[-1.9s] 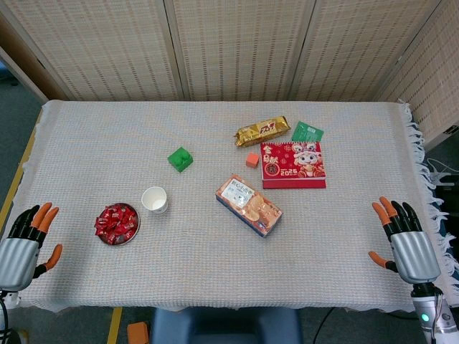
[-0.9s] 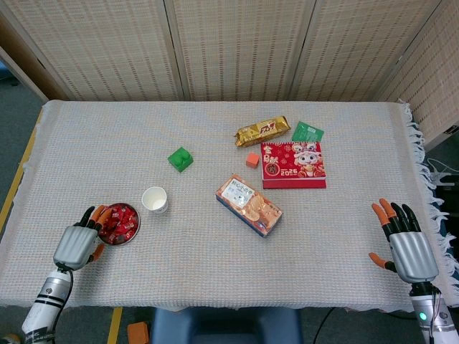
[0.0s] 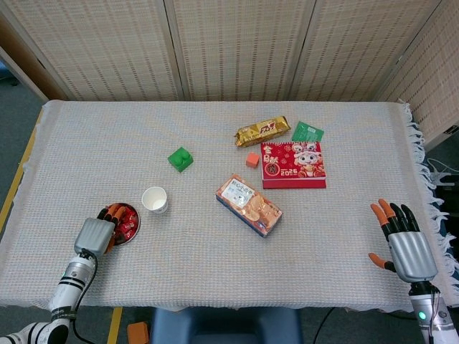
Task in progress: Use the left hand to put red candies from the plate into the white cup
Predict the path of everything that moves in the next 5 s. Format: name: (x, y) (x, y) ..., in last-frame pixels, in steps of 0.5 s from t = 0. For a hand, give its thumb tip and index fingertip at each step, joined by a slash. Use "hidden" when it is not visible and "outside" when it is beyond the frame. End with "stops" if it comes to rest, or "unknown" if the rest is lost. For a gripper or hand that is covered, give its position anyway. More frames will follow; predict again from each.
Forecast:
red wrapped candy: (123, 216) (123, 217) (121, 220) (118, 224) (114, 220) (118, 210) (146, 197) (158, 204) stops
red wrapped candy: (131, 225) (132, 225) (133, 226) (136, 227) (139, 234) stops
left robot hand: (113, 239)/(125, 208) (118, 237)/(128, 209) (120, 236)/(126, 215) (119, 232)/(122, 218) (116, 227)/(118, 212) (121, 215)/(122, 203) (148, 201)/(150, 191) (158, 204)/(166, 187) (126, 232)/(135, 201) (114, 244)/(124, 212) (114, 242)/(123, 214)

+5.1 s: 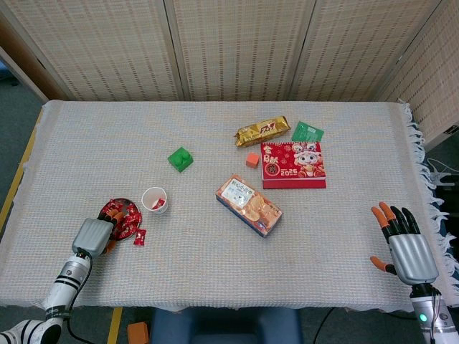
red wrapped candy: (120, 225) (121, 224) (122, 225) (122, 225) (120, 224) (120, 223) (124, 218) (144, 202) (162, 198) (160, 202) (157, 205)
red wrapped candy: (134, 220) (135, 224) (137, 227) (135, 227) (135, 229) (133, 233) (133, 233) (133, 233) hidden hidden (133, 233)
left robot hand: (115, 241)/(123, 214) (119, 239)/(128, 216) (122, 240)/(130, 218) (123, 237)/(125, 218) (121, 233)/(122, 218) (119, 228)/(120, 217) (122, 222)/(123, 211) (142, 202)/(145, 192) (162, 196)/(165, 187) (161, 198)/(166, 185) (145, 212)/(153, 190)

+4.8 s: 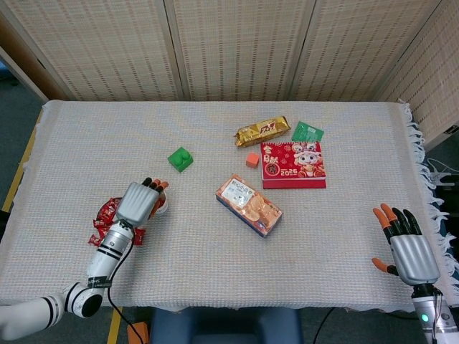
red wrapped candy: (108, 231) (108, 231) (108, 231) (109, 231) (110, 232) (112, 239) (114, 243) (114, 243) (114, 243) hidden hidden
left robot hand: (160, 201)/(168, 184) (123, 228)/(131, 200) (108, 240)/(115, 210) (105, 239)/(110, 215) (103, 237)/(107, 219) (103, 237)/(106, 223) (105, 236)/(106, 224) (103, 233)/(103, 222) (128, 211)/(128, 199) (157, 198)/(157, 185) (160, 199)/(165, 183)

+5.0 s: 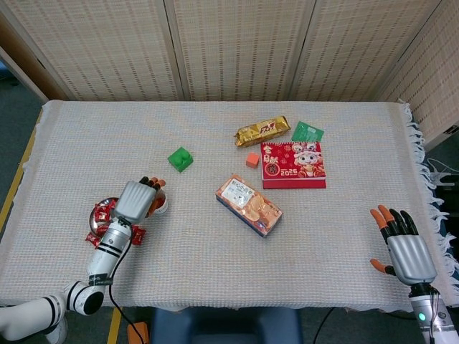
round metal plate: (111, 218) (111, 218) (111, 218) (110, 218) (115, 215) (119, 211) stops
left robot hand: (160, 199)/(165, 183) (132, 229)/(137, 203) (103, 248)/(107, 217) (92, 252)/(95, 219) (105, 249)/(113, 217) (107, 248)/(114, 215) (102, 249)/(109, 219) (95, 251)/(100, 227) (98, 250)/(100, 233) (100, 250)/(101, 236) (107, 241)/(107, 230)

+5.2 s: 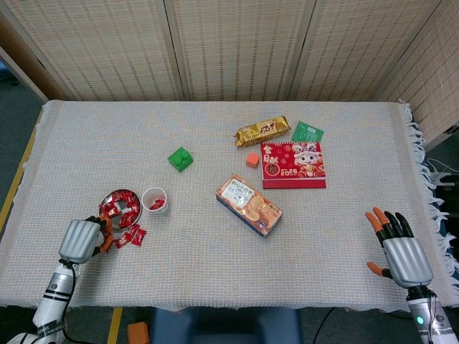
red wrapped candy: (105, 231) (147, 203) (155, 201) stops
left robot hand: (111, 235)/(110, 225) (151, 207)/(152, 194) (153, 209)/(158, 192) (142, 231)/(150, 210) (135, 242)/(147, 222) (135, 243)/(149, 225) (136, 243)/(151, 227) (134, 243)/(146, 228) (131, 246)/(139, 233) (129, 248)/(135, 236) (126, 249)/(131, 237)

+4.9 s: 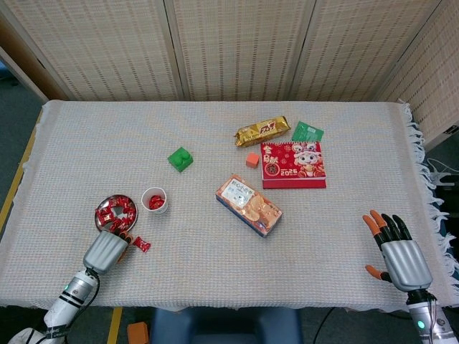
left robot hand: (126, 249)/(131, 238) (124, 245)/(129, 233) (136, 233)/(141, 221) (160, 213)/(164, 202) (165, 205)/(173, 190) (153, 214)/(166, 192) (119, 246)/(128, 219) (106, 267)/(114, 241) (106, 263)/(112, 245) (107, 262)/(110, 249) (107, 263)/(109, 251)

